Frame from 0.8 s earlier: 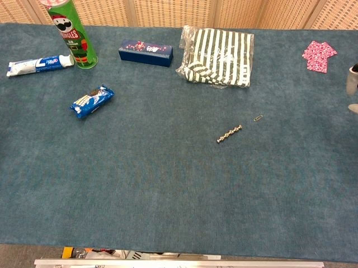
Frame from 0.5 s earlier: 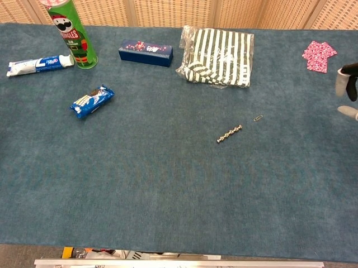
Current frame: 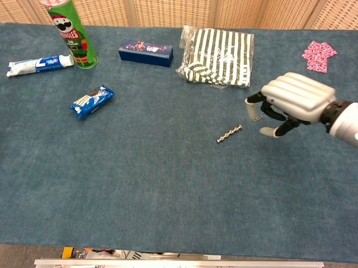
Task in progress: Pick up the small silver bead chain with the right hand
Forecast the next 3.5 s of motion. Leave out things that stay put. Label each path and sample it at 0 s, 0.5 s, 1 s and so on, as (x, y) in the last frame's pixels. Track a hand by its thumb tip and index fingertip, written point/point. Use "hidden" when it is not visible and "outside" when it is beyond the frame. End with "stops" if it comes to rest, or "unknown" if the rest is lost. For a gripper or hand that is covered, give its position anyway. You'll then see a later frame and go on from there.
small silver bead chain: (229, 133) (229, 133) (229, 133) (229, 133) (229, 133) (229, 133) (238, 123) (262, 107)
right robot hand: (261, 130)/(253, 118) (228, 139)/(219, 129) (227, 142)/(219, 133) (223, 141)/(216, 135) (223, 143)/(216, 136) (222, 141)/(219, 137) (229, 130)/(227, 124) (252, 112)/(250, 105)

